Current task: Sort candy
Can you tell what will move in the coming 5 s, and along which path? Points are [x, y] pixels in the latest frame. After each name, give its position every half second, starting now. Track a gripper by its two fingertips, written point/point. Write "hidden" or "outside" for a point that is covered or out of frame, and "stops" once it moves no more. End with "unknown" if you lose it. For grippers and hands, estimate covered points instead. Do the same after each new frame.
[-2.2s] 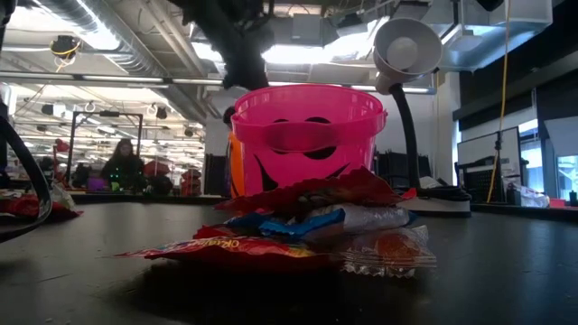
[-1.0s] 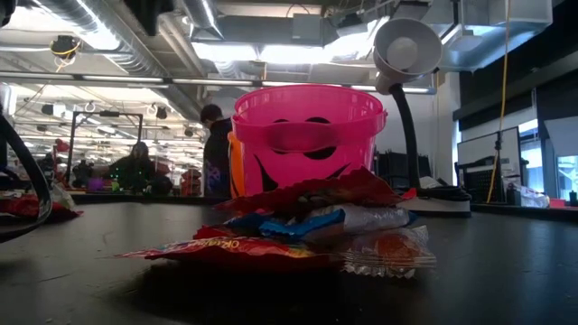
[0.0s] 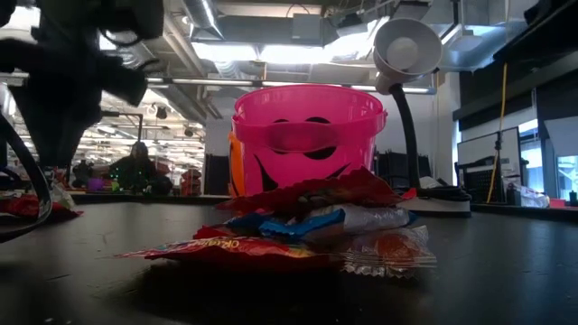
green candy in clear wrapper: [60, 195] [70, 198] [80, 199] [90, 199] [100, 199] [116, 188] [141, 161] [275, 53] hidden hidden hidden
left gripper: [48, 171]/[63, 171] [52, 191]/[63, 190] [58, 207]/[64, 205] [69, 208]/[75, 206] [79, 209]/[85, 208] [101, 198]/[106, 196] [138, 168]/[142, 166] [275, 60]/[273, 61] [312, 41]/[283, 44] [209, 83]/[193, 82] [124, 124]/[128, 121]

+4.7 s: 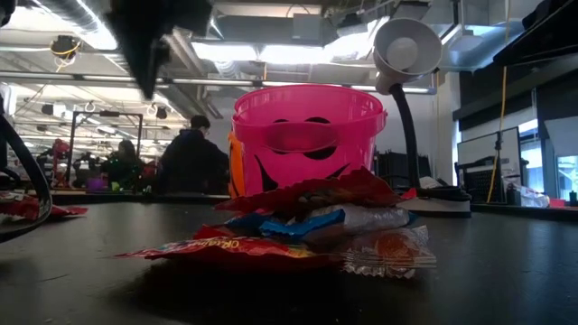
red candy packet: [38, 209] [41, 205] [44, 201] [47, 197] [126, 143] [205, 88] [253, 56] hidden hidden hidden hidden
left gripper: [147, 100]/[151, 97] [109, 140]/[113, 136] [70, 179]/[76, 175] [32, 218]/[39, 214] [118, 155]/[121, 153] [205, 92]/[203, 92] [255, 74]/[240, 72] [251, 104]/[223, 96] outside outside outside

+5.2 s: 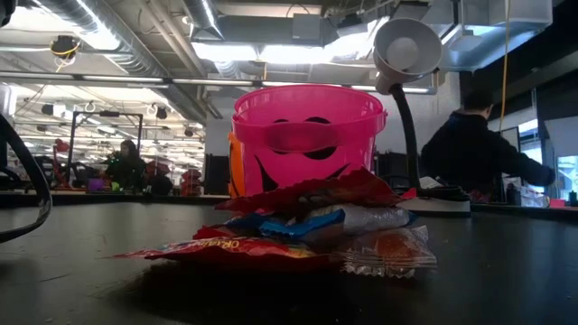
right gripper: outside outside outside outside outside [355, 42]/[363, 53] [425, 33]/[454, 57] outside outside outside outside

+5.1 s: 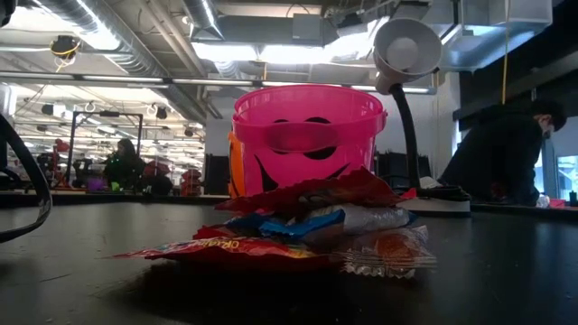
red candy in clear wrapper: hidden hidden [340, 10] [339, 20] [339, 30] hidden hidden hidden hidden hidden hidden
right gripper: outside outside [347, 8]/[350, 15] [347, 21]/[351, 28] [342, 53]/[352, 60] [373, 77]/[391, 97] [433, 71]/[448, 112] outside outside outside outside

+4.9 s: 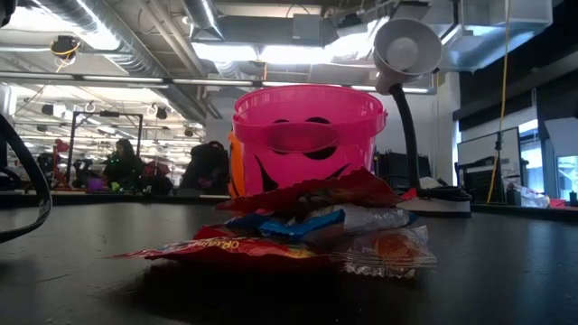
blue and white candy bar: hidden hidden hidden [569, 227] [569, 226] [563, 225] [535, 194] [525, 147] hidden hidden hidden

